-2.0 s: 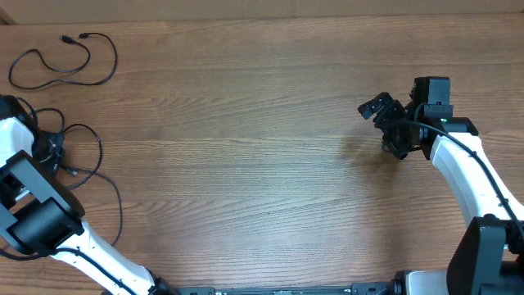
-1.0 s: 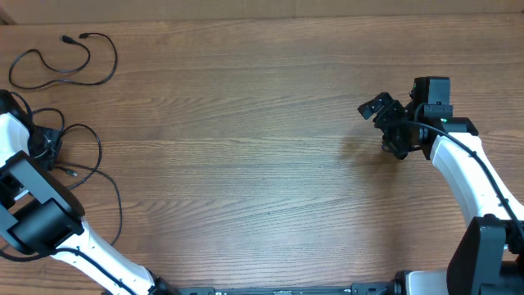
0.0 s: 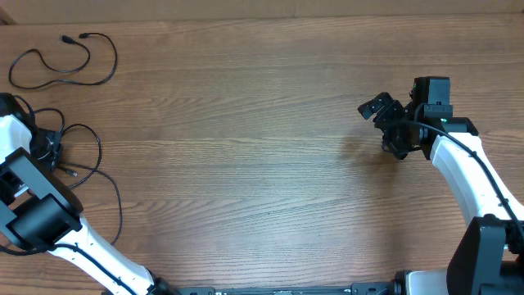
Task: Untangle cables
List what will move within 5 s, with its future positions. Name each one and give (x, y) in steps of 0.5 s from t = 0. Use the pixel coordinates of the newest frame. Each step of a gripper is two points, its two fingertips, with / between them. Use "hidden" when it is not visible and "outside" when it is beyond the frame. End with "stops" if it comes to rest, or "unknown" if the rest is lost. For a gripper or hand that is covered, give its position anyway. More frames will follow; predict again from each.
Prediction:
long thin black cable: (65, 216) (65, 219) (65, 224) (64, 230) (65, 235) stops
robot's left gripper: (53, 164)/(54, 160) (54, 165)/(54, 164) (43, 177)/(43, 177) (35, 205)/(35, 204) (50, 216)/(50, 216) (48, 224)/(49, 221) (46, 226)/(48, 217) (16, 216)/(24, 185) (30, 180)/(42, 158) (85, 137)/(85, 137) (79, 157)/(79, 157)

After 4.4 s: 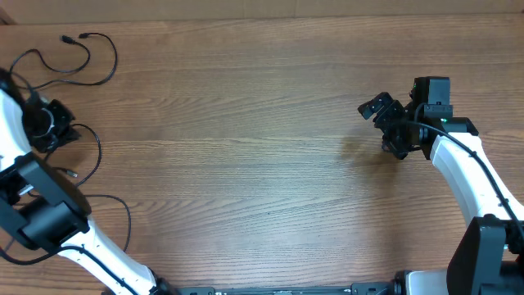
robot's left gripper: (79, 136)/(80, 136) (83, 157)/(83, 157) (81, 165)/(81, 165) (103, 183)/(103, 183) (94, 194)/(95, 194) (87, 206)/(87, 206) (72, 203)/(73, 203) (45, 206)/(45, 205) (50, 199)/(50, 199) (52, 199)/(53, 199) (55, 199)/(55, 199)

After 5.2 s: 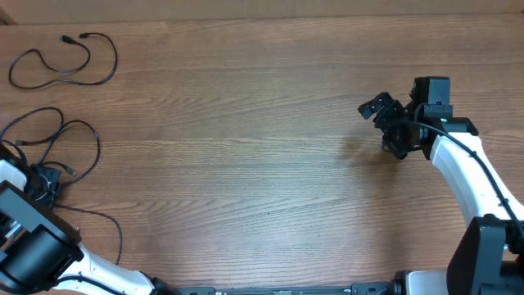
robot's left gripper: (56, 194)/(56, 194) (53, 212)/(53, 212) (43, 210)/(43, 210) (53, 233)/(63, 212) (64, 240)/(80, 216) (73, 242)/(90, 218) (66, 245)/(83, 225) (70, 236)/(77, 227) (74, 226)/(74, 226) (47, 227)/(75, 194) (25, 213)/(57, 177)

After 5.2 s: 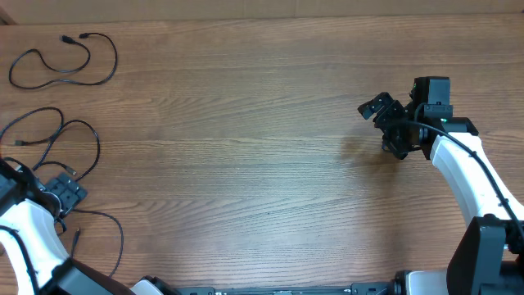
robot's left gripper: (48, 220)/(75, 192) (60, 235)/(91, 206) (55, 254)/(84, 224) (61, 247)/(83, 221) (63, 239)/(86, 220) (68, 224)/(85, 215) (63, 222)/(89, 208) (73, 210)/(73, 210) (56, 187)/(56, 187) (56, 196)/(56, 196) (57, 192)/(57, 192)

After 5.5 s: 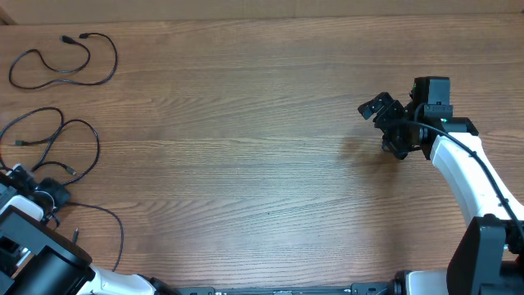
robot's left gripper: (55, 197)/(55, 197) (47, 214)/(47, 213) outside/(26, 181) (20, 119)/(36, 90) (152, 96)/(186, 86) (180, 92)/(218, 92) stops
robot's right gripper: (361, 110)/(384, 138) (361, 110)/(384, 138) (361, 110)/(384, 138) (361, 110)/(384, 138) (353, 115)/(375, 143) (355, 117)/(382, 141) (354, 117)/(387, 137) (353, 122)/(386, 142) (363, 131)/(400, 146) (392, 150)/(433, 157) (381, 161)/(422, 160)

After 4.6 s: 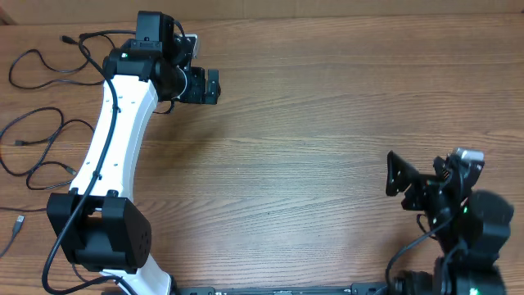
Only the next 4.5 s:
robot's left gripper: (178, 92)/(217, 92) (178, 92)/(217, 92) (178, 92)/(217, 92) (178, 92)/(217, 92) (178, 92)/(217, 92) (178, 92)/(217, 92) (178, 92)/(217, 92) (178, 92)/(217, 92) (178, 92)/(217, 92) (179, 104)/(217, 104)
robot's right gripper: (391, 155)/(433, 159) (381, 163)/(421, 160) (375, 167)/(416, 162) (375, 166)/(416, 161) (366, 170)/(407, 161) stops

